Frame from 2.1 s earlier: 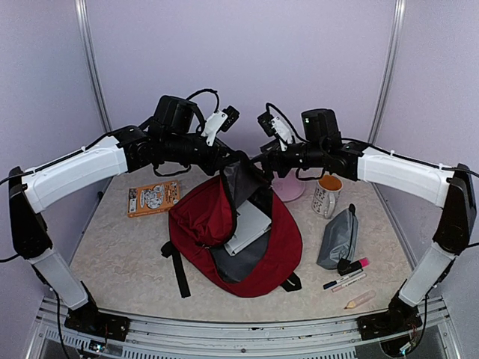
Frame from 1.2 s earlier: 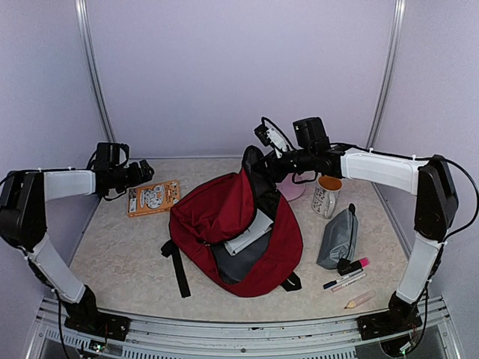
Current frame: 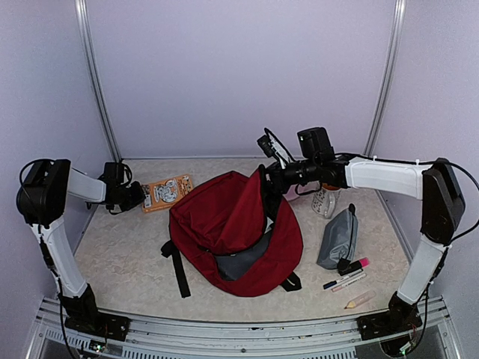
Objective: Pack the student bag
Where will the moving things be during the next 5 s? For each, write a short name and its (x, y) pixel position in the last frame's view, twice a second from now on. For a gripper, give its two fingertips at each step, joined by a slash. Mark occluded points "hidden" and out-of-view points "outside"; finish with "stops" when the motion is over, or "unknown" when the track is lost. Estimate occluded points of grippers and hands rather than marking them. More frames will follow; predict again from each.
red backpack: (235, 232) (237, 233) (256, 226) (257, 229) (256, 232) stops
orange paperback book: (167, 193) (170, 200) (166, 228) (167, 234) (166, 235) (170, 235) (174, 241) (176, 262) (187, 282) (191, 285) (185, 281)
robot's left gripper: (143, 198)/(144, 197) (152, 215)/(152, 215) (156, 255)/(164, 252) (136, 218)/(158, 208) (144, 236)/(166, 227) (151, 237)/(169, 229) (163, 235)/(164, 235) (156, 257)/(158, 257) (164, 289)/(170, 287) (171, 292)/(181, 289) (169, 288)/(178, 282)
robot's right gripper: (253, 181)/(253, 181) (257, 178)/(257, 178) (277, 159)/(277, 159) (283, 169)/(293, 167) (258, 176)/(273, 170) (177, 250)/(190, 247) (179, 240)/(193, 241) (186, 253)/(200, 253) (214, 300)/(230, 297) (202, 294)/(216, 293) (190, 285)/(204, 286)

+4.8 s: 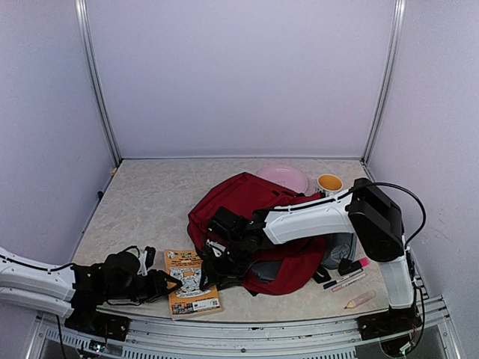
orange paperback book: (192, 283) (176, 277) (168, 253) (182, 191) (225, 167) (253, 195) (251, 229) (245, 224) (244, 197) (318, 170) (353, 160)
robot's left gripper: (174, 290)/(181, 285) (168, 283)/(171, 280) (162, 257)/(166, 256) (173, 178)/(175, 180) (188, 173)/(199, 183) (182, 171)/(193, 188) (233, 204)/(232, 217) (219, 207)/(217, 213) (215, 181)/(211, 192) (233, 212)/(252, 226) (284, 211)/(302, 230)
robot's right gripper: (199, 290)/(213, 291) (180, 279)/(193, 278) (178, 259)/(191, 256) (200, 218)/(213, 201) (233, 196)/(234, 193) (293, 221)/(294, 217) (280, 243)/(279, 238) (281, 225)/(283, 191) (272, 202)/(272, 198) (331, 169)/(335, 169) (364, 159)/(368, 160)

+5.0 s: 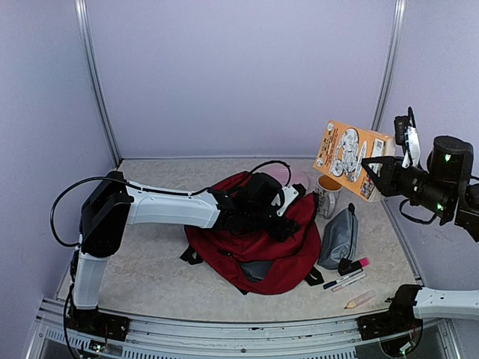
red backpack: (254, 233) (251, 227) (245, 224) (236, 224) (226, 225) (225, 227) (225, 228) (225, 228) (225, 228) (222, 227) (220, 227)
orange paperback book: (353, 160) (339, 193) (279, 210) (248, 214) (225, 216) (224, 216) (224, 217) (225, 217) (225, 217) (221, 217) (219, 218)
grey pencil pouch: (338, 239) (338, 239) (338, 239) (338, 239) (338, 239) (341, 239) (345, 237) (362, 185) (276, 213) (235, 208) (223, 202)
robot's left gripper: (284, 214)/(298, 229) (247, 175)/(248, 175) (255, 177)/(255, 177) (233, 164)/(234, 164) (206, 165)/(206, 165) (211, 168)/(211, 168) (211, 172)/(211, 172) (210, 173)/(210, 173) stops
robot's right gripper: (365, 160)/(369, 161) (354, 190)/(357, 189) (285, 218)/(289, 219) (230, 190)/(232, 192) (231, 206)/(254, 210) (340, 208)/(367, 214) (343, 232)/(346, 233) (387, 170)/(387, 170) (264, 213)/(264, 213) (223, 197)/(223, 197) (240, 222)/(240, 222)

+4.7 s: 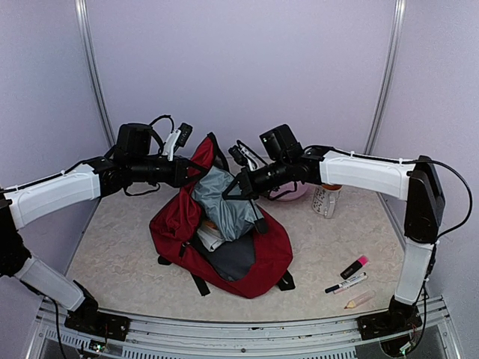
grey pencil pouch: (226, 203) (220, 202) (213, 202) (204, 203) hidden hidden hidden hidden hidden hidden hidden
robot's left gripper: (205, 171)/(205, 172) (208, 173)/(209, 173) (214, 176)/(215, 176) (210, 173)/(210, 173) (207, 170)/(208, 170) (207, 170)/(207, 170) (213, 177)/(213, 177) (227, 184)/(234, 184) (190, 158)/(213, 158) (163, 228)/(186, 223) (157, 240)/(179, 232)
robot's right gripper: (224, 197)/(224, 197) (235, 217)/(235, 217) (207, 192)/(207, 192) (204, 195)/(223, 201) (228, 212)/(255, 210) (258, 268)/(266, 265) (275, 212)/(275, 212) (262, 182)/(277, 178) (220, 255)/(230, 247) (209, 272)/(220, 268) (213, 264)/(223, 261)

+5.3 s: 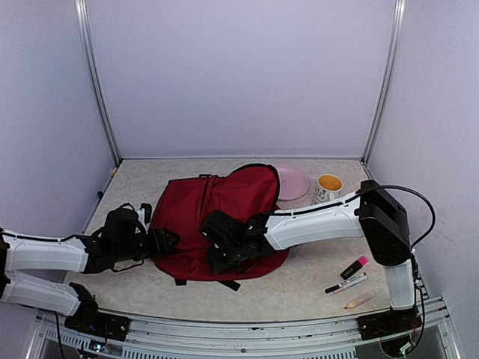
red backpack: (219, 224) (222, 222) (222, 222) (220, 223) (221, 224) (220, 224) (220, 224) (219, 225) (218, 229) (215, 235) (208, 240)
robot's left gripper: (164, 242)/(178, 236) (170, 235)/(170, 235) (165, 230)/(166, 230) (150, 221)/(163, 217) (233, 227)/(242, 247) (264, 250)/(267, 265) (265, 247)/(265, 248) (245, 250)/(246, 251) (232, 271)/(232, 272) (192, 255)/(202, 265) (155, 223)/(166, 222)
robot's right gripper: (217, 261)/(217, 261) (237, 251)/(237, 251) (275, 248)/(275, 248) (280, 250)/(280, 250) (278, 251)/(278, 251) (277, 251)/(277, 251) (283, 239)/(283, 239) (279, 222)/(279, 222) (285, 216)/(285, 216) (282, 230)/(282, 230) (237, 275)/(237, 275)

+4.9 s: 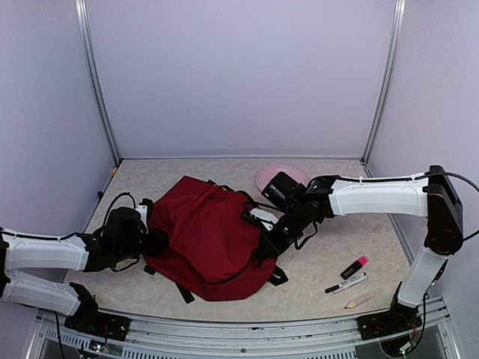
red backpack: (210, 240) (202, 238) (201, 238) (201, 237) (202, 236) stops
robot's left gripper: (159, 235)/(169, 235) (173, 180)/(186, 183) (193, 259)/(204, 275) (192, 265)/(209, 286) (200, 273)/(202, 276) (200, 256)/(201, 257) (192, 258)/(193, 260) (193, 259)/(194, 260) (193, 258)/(194, 259) (190, 258)/(191, 259) (189, 257)/(190, 258)
robot's right gripper: (258, 258)/(258, 258) (223, 278)/(223, 278) (230, 284)/(232, 283) (224, 282)/(225, 281) (228, 279)/(228, 279) (248, 240)/(248, 240) (298, 230)/(298, 230) (244, 269)/(247, 264) (230, 264)/(233, 261) (251, 253)/(251, 253) (257, 252)/(257, 252)

